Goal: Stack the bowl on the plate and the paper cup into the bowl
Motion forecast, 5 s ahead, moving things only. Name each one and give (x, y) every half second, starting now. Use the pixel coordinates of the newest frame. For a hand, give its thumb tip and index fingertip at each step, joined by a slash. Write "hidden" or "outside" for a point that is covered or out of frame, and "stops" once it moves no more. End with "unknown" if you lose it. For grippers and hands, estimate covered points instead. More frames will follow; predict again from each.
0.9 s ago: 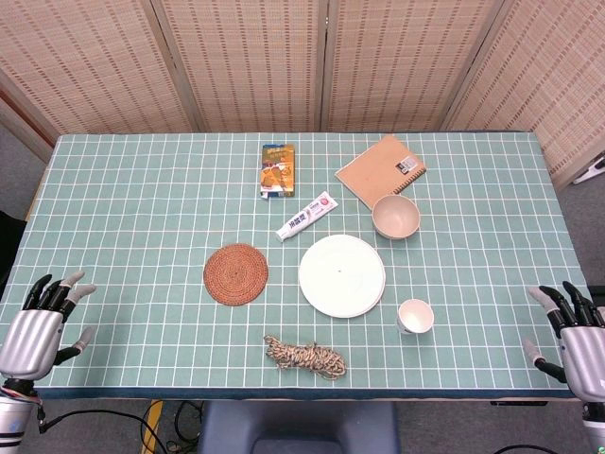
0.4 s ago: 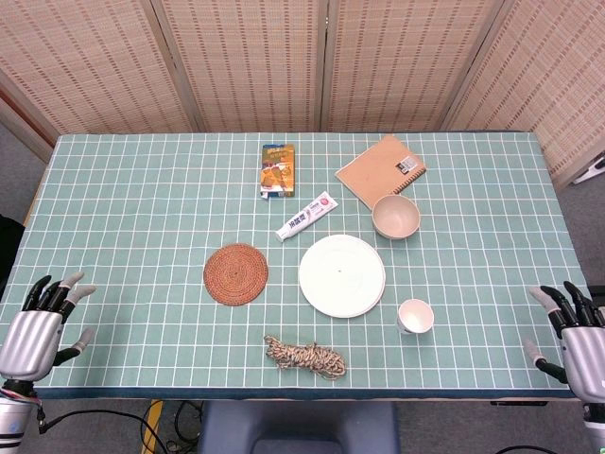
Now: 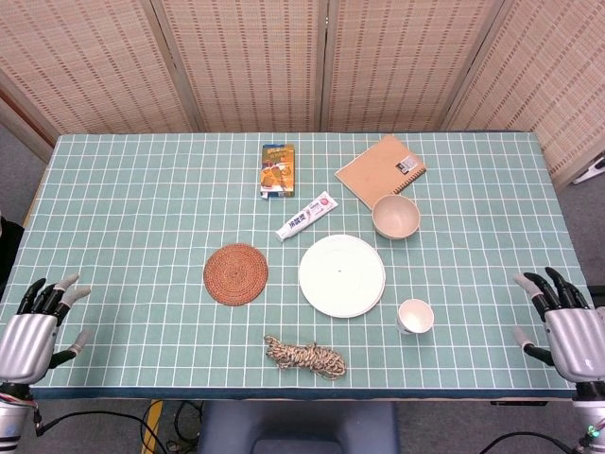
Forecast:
beige bowl: (396, 217) (396, 217) (396, 217) (396, 217) (396, 216) (385, 215) (357, 225) (334, 257) (338, 264) (343, 270) (343, 270)
left robot hand: (87, 332)/(91, 290) (77, 335)/(78, 292) (72, 335)/(74, 292) (68, 335)/(70, 293) (66, 335)/(67, 294) (67, 335)/(68, 293) (67, 335)/(68, 293) (65, 336)/(66, 294) (66, 337)/(67, 295) (68, 335)/(69, 294) (75, 332)/(77, 289)
right robot hand: (515, 328)/(514, 277) (465, 282)/(455, 235) (429, 260)/(420, 225) (407, 249)/(400, 224) (397, 243)/(393, 227) (391, 241)/(387, 228) (372, 249)/(366, 234) (353, 276)/(342, 264) (359, 284)/(342, 266) (375, 288)/(343, 246) (414, 306)/(382, 258)

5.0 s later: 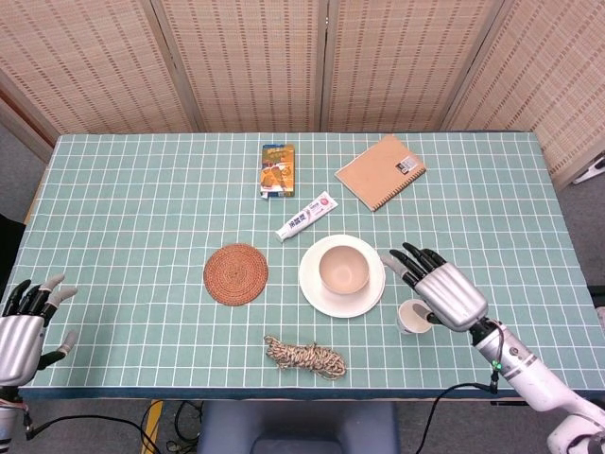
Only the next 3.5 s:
white paper cup: (415, 317) (415, 317) (415, 317) (412, 315) (384, 274) (347, 267) stops
right robot hand: (414, 306)/(382, 258) (423, 348)/(384, 293) (414, 337)/(382, 297) (410, 330)/(394, 306) (381, 288)/(366, 268) (342, 279)/(328, 258) (338, 279)/(307, 243) (375, 269)/(354, 233)

